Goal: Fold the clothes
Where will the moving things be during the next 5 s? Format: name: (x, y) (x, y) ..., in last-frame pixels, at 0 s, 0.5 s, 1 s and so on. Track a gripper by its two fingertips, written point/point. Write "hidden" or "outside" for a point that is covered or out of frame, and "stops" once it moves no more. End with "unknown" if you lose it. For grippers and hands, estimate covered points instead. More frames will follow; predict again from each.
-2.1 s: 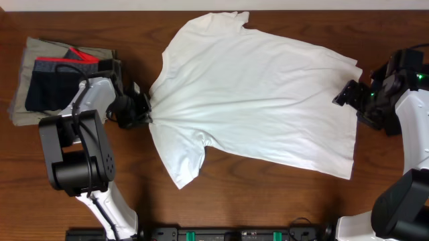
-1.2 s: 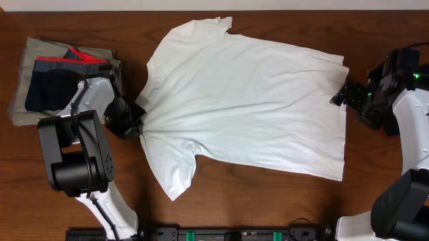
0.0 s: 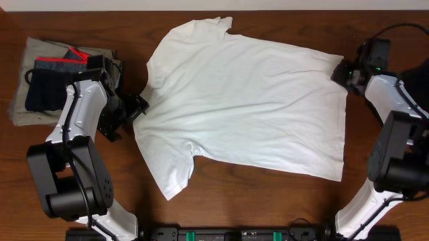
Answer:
white t-shirt: (237, 105) (237, 105) (242, 103) (246, 101) (257, 94) stops
robot's left gripper: (123, 134)/(145, 112) (123, 133)/(145, 112) (123, 133)/(145, 112) (123, 133)/(145, 112) (128, 131)/(151, 111) (139, 121)/(166, 107) (141, 116)/(170, 105) (130, 123)/(162, 112) (138, 156)/(167, 142) (158, 165)/(185, 151) (167, 168)/(194, 154)
robot's right gripper: (339, 73)/(340, 73) (335, 62)/(336, 63) (334, 69)/(335, 70) (342, 63)/(343, 64) (344, 45)/(349, 48) (334, 43)/(351, 53) (354, 13)/(389, 30) (346, 73)/(384, 91) (350, 99)/(386, 120) (339, 117)/(371, 138) (337, 125)/(368, 146)

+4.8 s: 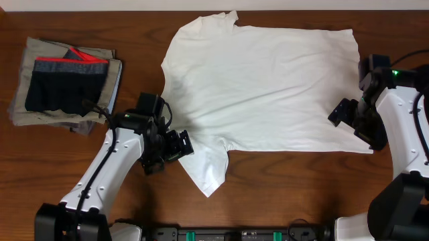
robot's left gripper: (167, 165)/(194, 152) (172, 173)/(200, 159) (186, 185)/(214, 171) (182, 194)/(210, 178) (185, 194)/(207, 181) (189, 193)/(210, 181) (201, 190)/(204, 188) (201, 187)/(201, 186) stops
robot's right gripper: (338, 125)/(369, 146) (337, 122)/(368, 144) (337, 121)/(367, 142) (337, 121)/(367, 142) (337, 121)/(367, 142) (337, 121)/(367, 143) (337, 122)/(367, 143) (342, 120)/(371, 144) (366, 139)/(384, 167) (366, 142)/(377, 164) (366, 143)/(376, 162)

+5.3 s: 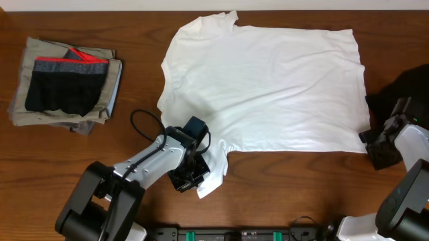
white t-shirt: (258, 94) (258, 94) (259, 94) (262, 94) (264, 93) (266, 91) (266, 83) (266, 79) (267, 76) stops
robot's left gripper: (200, 186)/(201, 186) (200, 186)/(201, 186) (199, 184)/(200, 184) (196, 183)/(197, 183) (193, 167)/(193, 166) (184, 128)/(185, 128) (180, 107)/(181, 107) (180, 95)/(180, 95) (174, 84)/(175, 83) (177, 84)/(177, 84) (177, 81)/(177, 81)
robot's right gripper: (367, 143)/(376, 162) (364, 144)/(372, 161) (368, 150)/(370, 154) (367, 157)/(367, 157) (376, 151)/(376, 151) (377, 149)/(377, 149) (378, 144)/(378, 144) (369, 127)/(369, 127) (368, 122)/(368, 122) (372, 111)/(372, 111) (368, 100)/(368, 101)

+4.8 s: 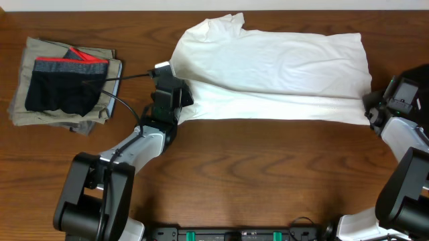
robot's left gripper: (177, 81)/(178, 80) (164, 83)/(186, 78) (156, 85)/(187, 79) (172, 100)/(202, 95) (189, 102)/(212, 88) (192, 111)/(210, 94) (193, 105)/(210, 90) (195, 102)/(209, 89) (197, 97)/(204, 91) (200, 90)/(201, 90) (200, 74)/(200, 73)
robot's right gripper: (374, 103)/(374, 103) (358, 97)/(360, 106) (364, 78)/(376, 103) (322, 47)/(344, 63) (314, 63)/(337, 79) (313, 67)/(337, 83) (314, 70)/(338, 86) (315, 73)/(338, 88) (316, 74)/(338, 89) (318, 78)/(341, 93) (318, 80)/(341, 95)

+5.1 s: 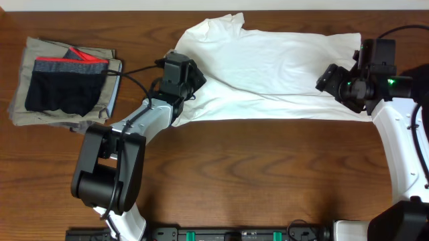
robot's left gripper: (199, 71)/(199, 70) (197, 66)/(198, 65) (190, 68)/(201, 63) (178, 83)/(189, 73) (182, 89)/(190, 77) (185, 87)/(192, 74) (187, 87)/(193, 77) (188, 85)/(193, 75) (190, 83)/(192, 78) (191, 76)/(191, 76) (184, 67)/(184, 66)

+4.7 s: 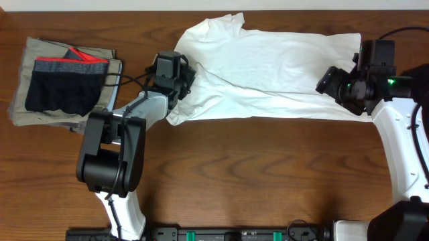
robot's left gripper: (191, 70)/(191, 70) (181, 59)/(181, 58) (170, 66)/(193, 53) (165, 92)/(190, 78) (159, 106)/(184, 92) (159, 107)/(184, 92) (159, 106)/(184, 92) (159, 106)/(184, 92) (159, 106)/(184, 92) (165, 107)/(190, 93) (175, 106)/(201, 98)
robot's right gripper: (319, 83)/(342, 98) (319, 83)/(342, 98) (318, 84)/(341, 99) (278, 71)/(297, 75) (253, 96)/(275, 92) (266, 96)/(282, 90) (266, 101)/(281, 95) (266, 99)/(279, 94) (269, 96)/(280, 92) (268, 97)/(280, 92) (266, 79)/(281, 76)

